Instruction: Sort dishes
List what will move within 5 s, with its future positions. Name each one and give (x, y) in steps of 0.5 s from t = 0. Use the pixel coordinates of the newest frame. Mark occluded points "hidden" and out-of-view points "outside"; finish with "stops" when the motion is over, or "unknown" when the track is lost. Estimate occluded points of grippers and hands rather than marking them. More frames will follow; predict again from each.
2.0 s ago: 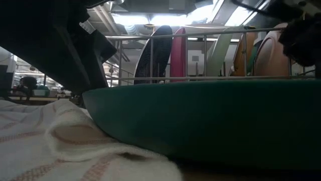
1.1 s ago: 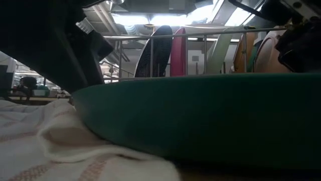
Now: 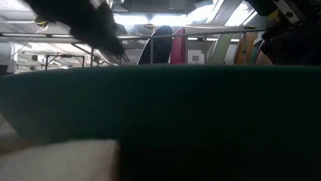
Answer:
dark green plate: (181, 125) (176, 111) (171, 98) (171, 96) stops

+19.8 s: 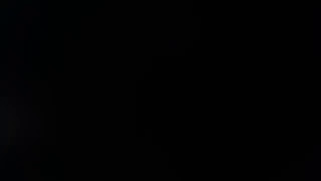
dark green plate: (171, 96) (171, 96) (171, 96) (171, 96) (180, 62) (193, 13) hidden hidden hidden hidden (171, 9)

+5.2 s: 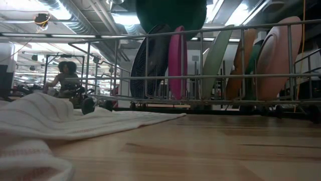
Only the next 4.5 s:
dark green plate: (171, 9) (171, 9) (170, 8) (164, 4) (162, 3) (159, 1) (155, 1) (151, 0) (147, 0) (144, 1)

